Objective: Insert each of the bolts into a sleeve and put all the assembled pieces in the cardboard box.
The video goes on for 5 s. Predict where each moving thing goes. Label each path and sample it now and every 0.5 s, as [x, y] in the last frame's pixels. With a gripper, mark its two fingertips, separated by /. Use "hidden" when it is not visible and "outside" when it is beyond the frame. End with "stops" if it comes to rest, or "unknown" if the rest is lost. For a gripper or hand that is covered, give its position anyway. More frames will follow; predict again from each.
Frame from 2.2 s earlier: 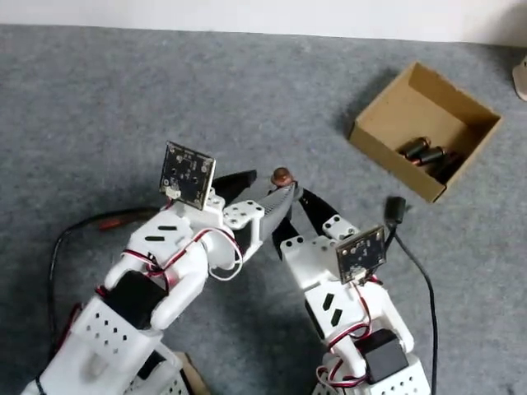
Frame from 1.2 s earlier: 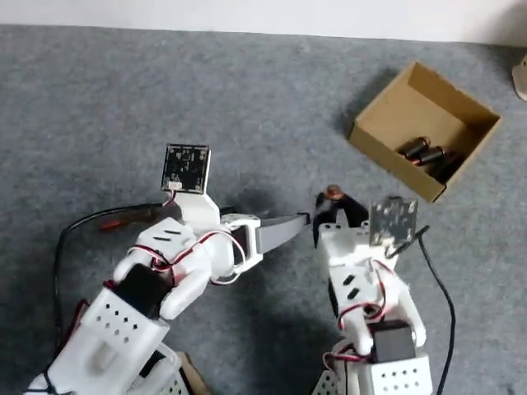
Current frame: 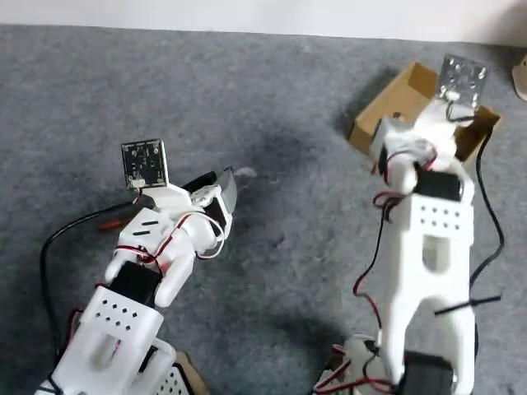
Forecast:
left gripper: [215, 174]/[231, 170] [215, 174]/[231, 170] [215, 174]/[231, 170] [215, 174]/[231, 170] [215, 174]/[231, 170] [215, 174]/[231, 170] [184, 172]/[199, 167] [157, 180]/[172, 174] [147, 191]/[164, 186] [141, 197]/[158, 191] [132, 201]/[148, 194]
right gripper: [385, 124]/[405, 127] [392, 127]/[411, 132] [398, 131]/[416, 138] [400, 132]/[417, 141] [392, 119]/[413, 130] [390, 98]/[414, 111] [386, 91]/[410, 99] [390, 108]/[415, 113] [392, 155]/[417, 160] [389, 187]/[414, 192] [388, 200]/[412, 207]

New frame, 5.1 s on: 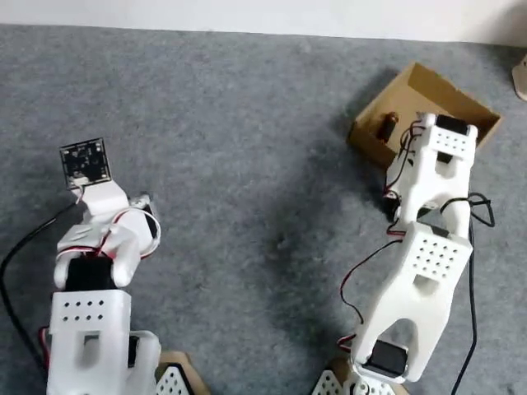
black sleeve: [394, 210] [394, 210] [394, 210] [394, 210] hidden hidden hidden [398, 202] [379, 199] [361, 196] [355, 199]
left gripper: [130, 202]/[147, 195] [121, 205]/[137, 199] [117, 206]/[128, 217] [117, 207]/[127, 229] [125, 204]/[139, 233] [133, 202]/[151, 236] [134, 204]/[149, 230] [135, 207]/[147, 223] [135, 208]/[143, 222] [135, 210]/[140, 221] [148, 193]/[157, 201]
right gripper: [388, 202]/[412, 210] [390, 206]/[412, 212] [388, 205]/[410, 212] [389, 202]/[409, 209] [390, 197]/[410, 203] [392, 193]/[411, 197] [392, 197]/[410, 201] [391, 201]/[410, 204] [369, 200]/[390, 202] [347, 199]/[371, 199] [342, 200]/[365, 201]

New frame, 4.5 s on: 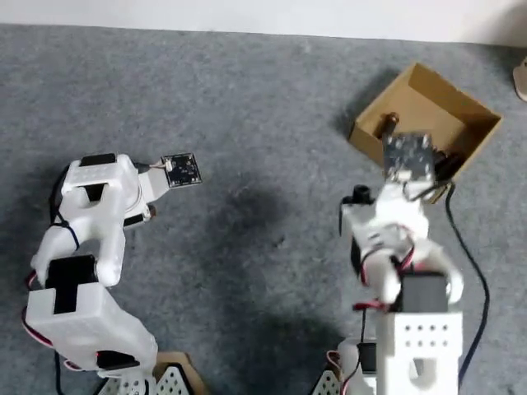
copper bolt: [128, 216] hidden hidden hidden [233, 106] [244, 108] [264, 119] [280, 135] [287, 151] [294, 167] [298, 180]
black sleeve: [361, 196] [355, 199] [337, 200] [319, 202] [305, 205] [300, 201] [297, 199] stops
left gripper: [135, 210]/[140, 221] [148, 193]/[157, 201] [178, 154]/[192, 159] [195, 122]/[209, 126] [216, 109]/[230, 111] [238, 111]/[253, 113] [259, 124]/[275, 125] [275, 139]/[291, 140] [281, 153]/[297, 156] [288, 168]/[303, 171] [290, 180]/[306, 185]
right gripper: [347, 199]/[371, 199] [342, 200]/[365, 201] [324, 201]/[348, 201] [307, 204]/[329, 201] [294, 207]/[315, 203] [288, 203]/[309, 199] [284, 201]/[306, 196] stops

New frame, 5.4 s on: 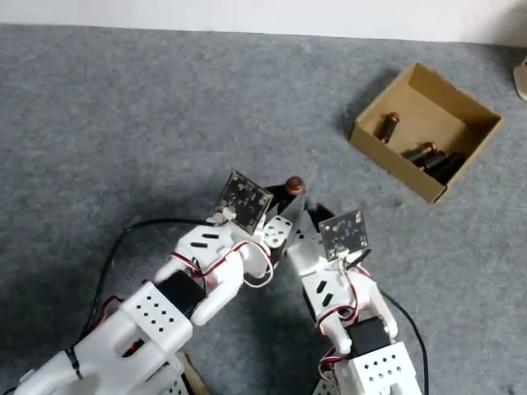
copper bolt: [295, 189] [297, 193] [297, 197] [297, 200] [323, 201] [358, 183] [400, 137] hidden hidden hidden hidden
black sleeve: hidden [296, 200] [296, 201] [296, 203] [322, 204] [341, 204] hidden hidden hidden hidden hidden
left gripper: [287, 188]/[305, 193] [273, 186]/[303, 199] [260, 189]/[297, 206] [246, 191]/[292, 213] [239, 188]/[267, 201] [233, 183]/[246, 190] [226, 176]/[238, 184] stops
right gripper: [282, 202]/[304, 197] [283, 202]/[305, 197] [284, 202]/[305, 197] [284, 202]/[306, 197] [309, 204]/[332, 202] [346, 186]/[368, 187] [390, 138]/[410, 141] [413, 96]/[432, 100] [416, 110]/[435, 115] [420, 123]/[438, 130] [406, 130]/[425, 137]

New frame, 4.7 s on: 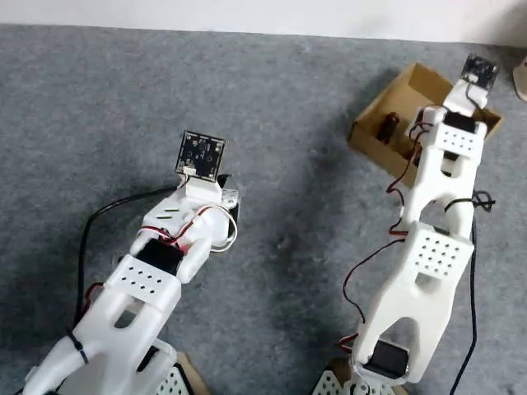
left gripper: [226, 176]/[238, 184] [226, 176]/[238, 184] [226, 176]/[238, 184] [202, 186]/[215, 191] [179, 196]/[192, 199] [155, 218]/[169, 218] [141, 239]/[154, 239] [137, 249]/[150, 249] [138, 266]/[152, 266] [132, 276]/[146, 275] [126, 279]/[140, 277]
right gripper: [414, 128]/[432, 136] [400, 131]/[420, 138] [398, 123]/[422, 129] [398, 131]/[423, 137] [399, 140]/[424, 144] [397, 179]/[422, 183] [390, 205]/[414, 208] [375, 236]/[398, 239] [369, 259]/[390, 262] [364, 279]/[382, 282] [363, 292]/[378, 296]

